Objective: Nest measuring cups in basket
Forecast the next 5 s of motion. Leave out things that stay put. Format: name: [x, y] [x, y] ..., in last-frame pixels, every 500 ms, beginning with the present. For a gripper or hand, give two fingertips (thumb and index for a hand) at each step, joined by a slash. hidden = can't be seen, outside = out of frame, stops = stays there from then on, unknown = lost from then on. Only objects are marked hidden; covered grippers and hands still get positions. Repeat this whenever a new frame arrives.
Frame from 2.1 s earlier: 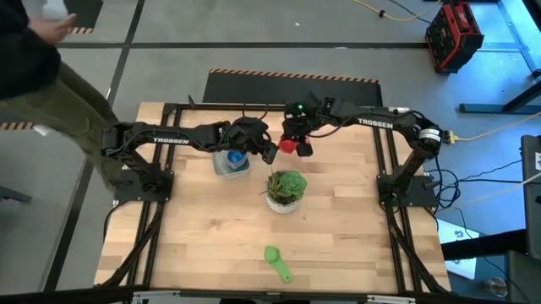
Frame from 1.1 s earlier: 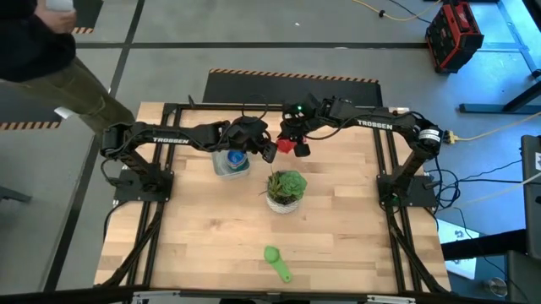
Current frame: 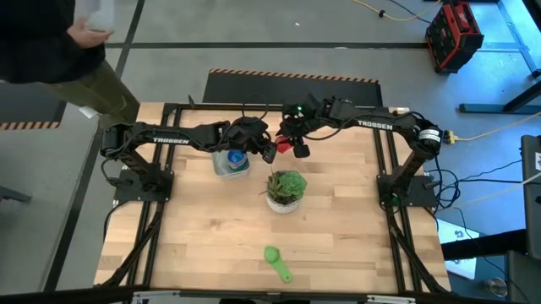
red measuring cup: [285, 141] [286, 131] [288, 121] [290, 112] [291, 107] [293, 105] stops
translucent white plastic container: [96, 12] [98, 13] [101, 14] [104, 15] [110, 20] [112, 26] [109, 25] [105, 20] [101, 15] [97, 12] [92, 10]
hand on the left: [87, 18]/[112, 33] [88, 17]/[111, 32] [88, 17]/[110, 32] [87, 14]/[107, 29] [85, 15]/[103, 26] [95, 29]/[110, 41] [93, 33]/[108, 44] [81, 20]/[95, 27] [68, 7]/[81, 9] [69, 6]/[87, 16] [78, 14]/[105, 39]
robot's left gripper: [277, 145]/[277, 145] [276, 145]/[277, 145] [275, 135]/[275, 135] [280, 118]/[281, 118] [281, 117]/[281, 117] [283, 114]/[283, 114] stops
robot's right gripper: [278, 144]/[276, 136] [286, 134]/[284, 126] [312, 131]/[310, 123] [310, 131]/[310, 124] [309, 132]/[310, 126] [308, 127]/[309, 123] [308, 128]/[309, 123] [302, 131]/[304, 126] [295, 134]/[296, 130] [299, 121]/[300, 117] [306, 111]/[306, 106]

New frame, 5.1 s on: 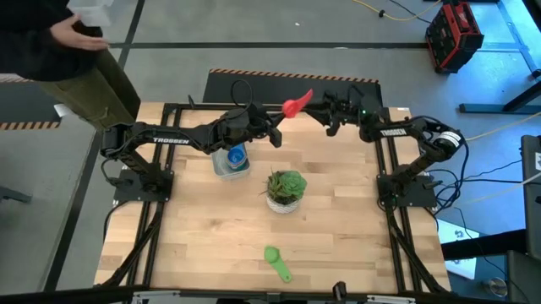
red measuring cup: [296, 105] [297, 104] [298, 104] [300, 103] [301, 103] [301, 104] [304, 104] [309, 108] [302, 116] [281, 115] [261, 124]
translucent white plastic container: [91, 10] [84, 13] [77, 16] [78, 21] [108, 31] [117, 41] [122, 46] hidden hidden hidden hidden
hand on the left: [79, 16]/[108, 44] [70, 18]/[98, 44] [60, 19]/[88, 44] [59, 22]/[85, 45] [91, 31]/[111, 52] [100, 41]/[117, 61] [96, 78]/[103, 92] [83, 123]/[77, 130] outside outside outside
hand on the right: outside outside outside [108, 4]/[120, 5] [96, 11]/[105, 13] [103, 22]/[112, 25] [108, 28]/[117, 33] outside [178, 41]/[183, 47] outside outside
robot's left gripper: [285, 114]/[285, 114] [287, 116]/[287, 116] [287, 116]/[287, 116] [287, 116]/[287, 116] [286, 115]/[286, 115] [285, 115]/[287, 116] [284, 114]/[288, 119] [283, 114]/[287, 120] [280, 108]/[283, 114] [257, 100]/[261, 107] [244, 106]/[248, 113]
robot's right gripper: [306, 110]/[305, 105] [306, 110]/[305, 105] [307, 110]/[305, 104] [304, 106]/[303, 101] [304, 104]/[304, 104] [303, 105]/[303, 104] [306, 103]/[306, 103] [315, 108]/[315, 108] [309, 118]/[309, 118] [282, 120]/[282, 120] [261, 127]/[261, 127]

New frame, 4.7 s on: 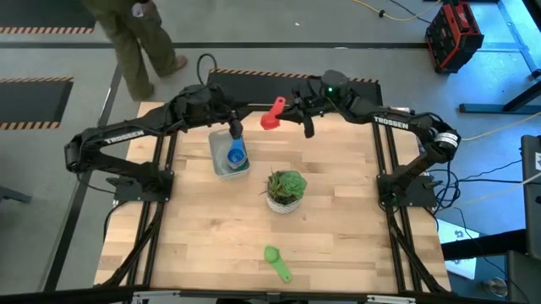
red measuring cup: [272, 115] [254, 130] [244, 140] [240, 145] [236, 149] stops
robot's left gripper: [249, 103]/[253, 109] [245, 114]/[248, 120] [240, 122]/[243, 129] [224, 128]/[227, 134] stops
robot's right gripper: [275, 117]/[275, 116] [252, 134]/[251, 134] [248, 141]/[248, 141] [242, 145]/[242, 145] [236, 151]/[236, 151] [237, 150]/[237, 150] stops

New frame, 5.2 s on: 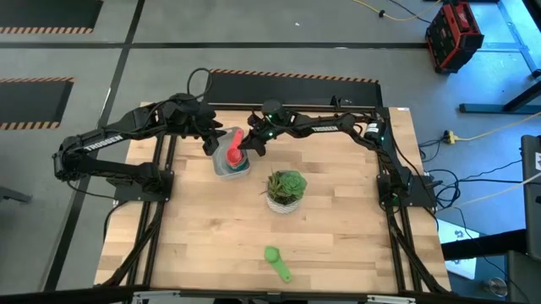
robot's left gripper: [223, 126]/[226, 132] [223, 126]/[226, 132] [223, 126]/[226, 132] [223, 126]/[226, 132] [223, 126]/[226, 132] [223, 125]/[226, 132] [227, 121]/[230, 127] [233, 131]/[235, 139] [236, 149]/[236, 157] stops
robot's right gripper: [238, 148]/[238, 146] [240, 147]/[240, 142] [246, 142]/[246, 138] [243, 142]/[244, 138] [239, 144]/[242, 138] [238, 143]/[239, 136] [268, 182]/[265, 173] [281, 236]/[278, 226] [290, 261]/[285, 250] [291, 261]/[286, 251] [286, 254]/[283, 243]

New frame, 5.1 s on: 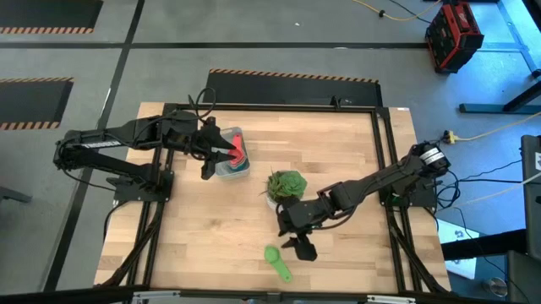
robot's right gripper: [283, 249]/[280, 238] [278, 245]/[276, 234] [276, 251]/[273, 240] [275, 247]/[274, 237] [274, 246]/[274, 228] [269, 246]/[268, 227] [275, 265]/[273, 246] [276, 271]/[274, 252] [272, 264]/[270, 245] stops

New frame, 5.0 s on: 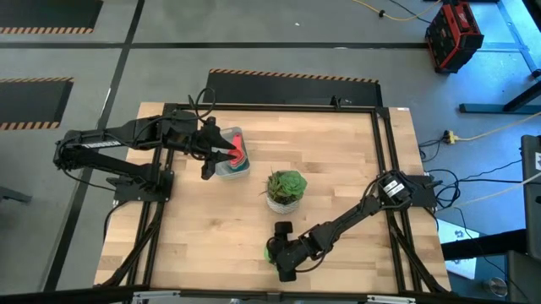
green measuring cup: [277, 263] [277, 263] [277, 263] [271, 259] [258, 240] [240, 210] [227, 172] [221, 141] [218, 132] stops
robot's left gripper: [236, 149]/[236, 157] [236, 149]/[236, 157] [236, 149]/[236, 157] [236, 149]/[236, 157] [231, 148]/[231, 156] [209, 162]/[208, 170] [202, 166]/[200, 174] [211, 151]/[210, 159] [213, 143]/[213, 151] [216, 135]/[217, 143] [222, 136]/[222, 140]
robot's right gripper: [270, 261]/[269, 245] [270, 261]/[269, 246] [270, 261]/[269, 246] [265, 260]/[264, 244] [252, 243]/[252, 227] [233, 214]/[236, 199] [219, 175]/[227, 162] [214, 140]/[223, 126] [210, 132]/[219, 118] [207, 133]/[218, 119] [206, 135]/[216, 120]

